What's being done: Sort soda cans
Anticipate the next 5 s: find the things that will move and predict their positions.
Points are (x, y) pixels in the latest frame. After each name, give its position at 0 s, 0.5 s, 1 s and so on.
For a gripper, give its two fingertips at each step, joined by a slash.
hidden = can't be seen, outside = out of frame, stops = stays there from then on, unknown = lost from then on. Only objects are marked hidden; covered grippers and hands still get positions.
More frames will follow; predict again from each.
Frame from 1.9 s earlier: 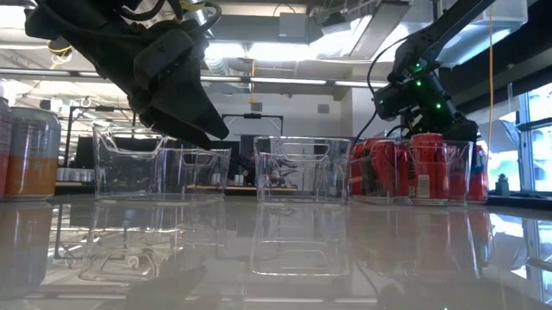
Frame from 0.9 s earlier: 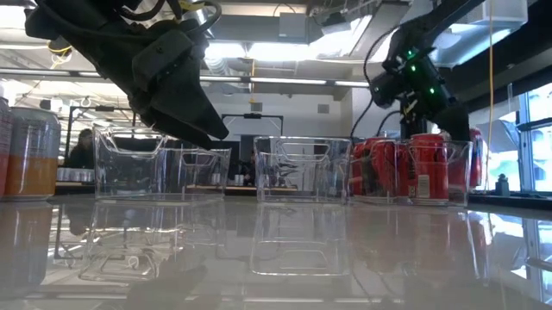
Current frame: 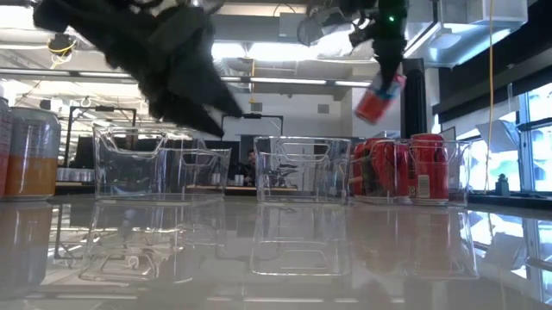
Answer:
red soda can with blue logo: (380, 96) (346, 86) (311, 77) (276, 67) (273, 57) (275, 80) (281, 123) (287, 167) stops
robot's left gripper: (224, 133)/(241, 115) (245, 39)/(256, 21) (246, 46)/(248, 44) (242, 71)/(242, 71) (244, 75)/(244, 75) (246, 55)/(246, 54) (230, 29)/(230, 28) stops
robot's right gripper: (384, 88)/(385, 84) (320, 64)/(321, 69) (298, 57)/(298, 64) (285, 45)/(286, 54) (269, 29)/(272, 40) (281, 53)/(286, 57) (285, 114)/(294, 114) (278, 148)/(288, 147) (272, 145)/(284, 143) (280, 129)/(292, 127) (361, 53)/(359, 71)

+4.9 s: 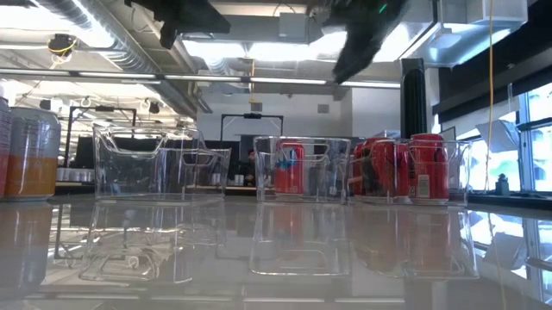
red soda can with blue logo: hidden hidden hidden hidden hidden hidden hidden hidden (411, 50) (341, 34) (316, 29)
robot's left gripper: (230, 30)/(230, 29) (230, 29)/(230, 29) (226, 38)/(227, 38) (226, 38)/(227, 38) (226, 38)/(226, 38) (226, 38)/(227, 38) (226, 38)/(226, 38) (226, 39)/(226, 38) (226, 38)/(227, 37) (236, 18)/(236, 17) (267, 4)/(267, 3)
robot's right gripper: (337, 71)/(339, 83) outside/(462, 44) outside outside outside outside outside outside (396, 27)/(399, 45) (341, 12)/(346, 31) (321, 15)/(325, 34)

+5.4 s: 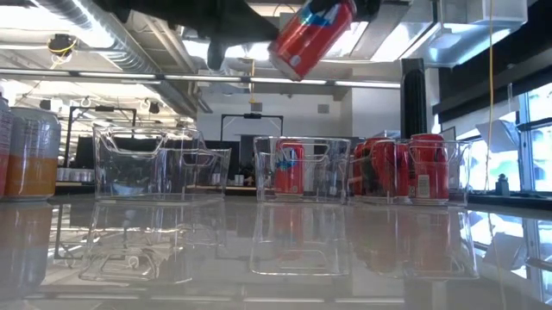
red soda can with blue logo: (312, 34) (310, 37) (304, 61) (289, 130) (280, 163) (277, 166) stops
robot's left gripper: (279, 37)/(279, 37) (287, 40)/(287, 40) (262, 37)/(262, 37) (240, 34)/(240, 33) (240, 29)/(240, 28) (240, 28)/(240, 28) (239, 30)/(239, 30) (245, 16)/(245, 16) (228, 4)/outside outside outside
robot's right gripper: (312, 6)/(317, 25) outside/(296, 12) (291, 30)/(304, 39) (272, 105)/(287, 112) (263, 138)/(279, 143) (259, 145)/(279, 150) (276, 105)/(293, 113) (284, 47)/(292, 60) (289, 51)/(294, 65) (302, 56)/(301, 71) (308, 49)/(304, 67)

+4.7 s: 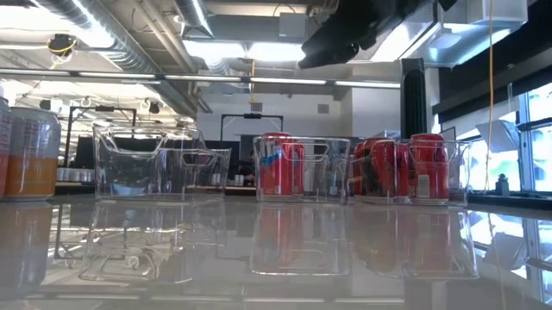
robot's left gripper: outside outside outside outside outside outside outside outside outside outside (89, 10)/outside
robot's right gripper: (304, 50)/(301, 67) (312, 56)/(307, 73) (313, 57)/(308, 74) (313, 57)/(308, 73) (313, 57)/(308, 74) (313, 57)/(308, 74) (313, 57)/(308, 74) (313, 57)/(308, 74) (313, 57)/(308, 74) (328, 52)/(320, 69) (338, 16)/(336, 49)

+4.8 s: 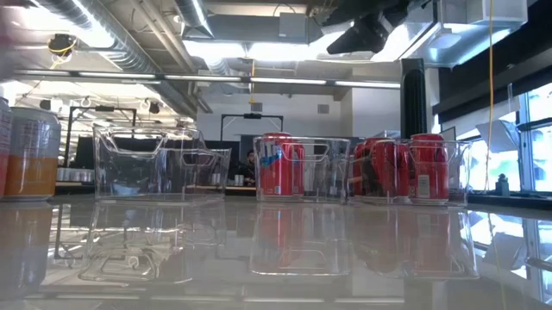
orange-red soda can: (2, 41) (170, 38) (256, 34) (288, 31) (287, 35) (285, 53) (308, 75) (310, 73) (313, 112) (314, 139) (316, 153)
robot's left gripper: outside (191, 49)/(190, 29) (269, 43)/(275, 25) (287, 36)/(292, 19) (285, 41)/(288, 26) (284, 58)/(286, 46) (304, 77)/(309, 70) (304, 81)/(313, 74) (306, 115)/(315, 110) (306, 141)/(316, 138) (309, 152)/(317, 150)
robot's right gripper: (332, 19)/(330, 52) (352, 30)/(350, 40) (325, 26)/(325, 27) (317, 46)/(317, 46) (326, 44)/(326, 44) (317, 75)/(317, 75) (336, 85)/(336, 85) (372, 72)/(372, 72) (383, 87)/(383, 87) (383, 87)/(383, 87) (383, 97)/(383, 97)

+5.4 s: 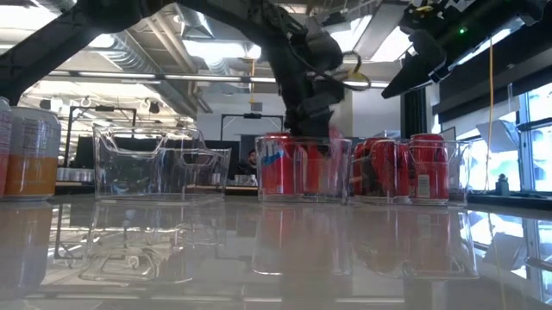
robot's left gripper: (315, 159)/(326, 158) (311, 143)/(321, 141) (291, 80)/(297, 71) (264, 83)/(266, 69) (260, 85)/(265, 68) (266, 78)/(271, 58) (268, 76)/(272, 56) (265, 82)/(269, 63) (267, 75)/(268, 53) stops
robot's right gripper: (383, 97)/(383, 97) (383, 97)/(383, 97) (383, 97)/(383, 97) (409, 65)/(407, 69) outside outside outside outside outside outside outside

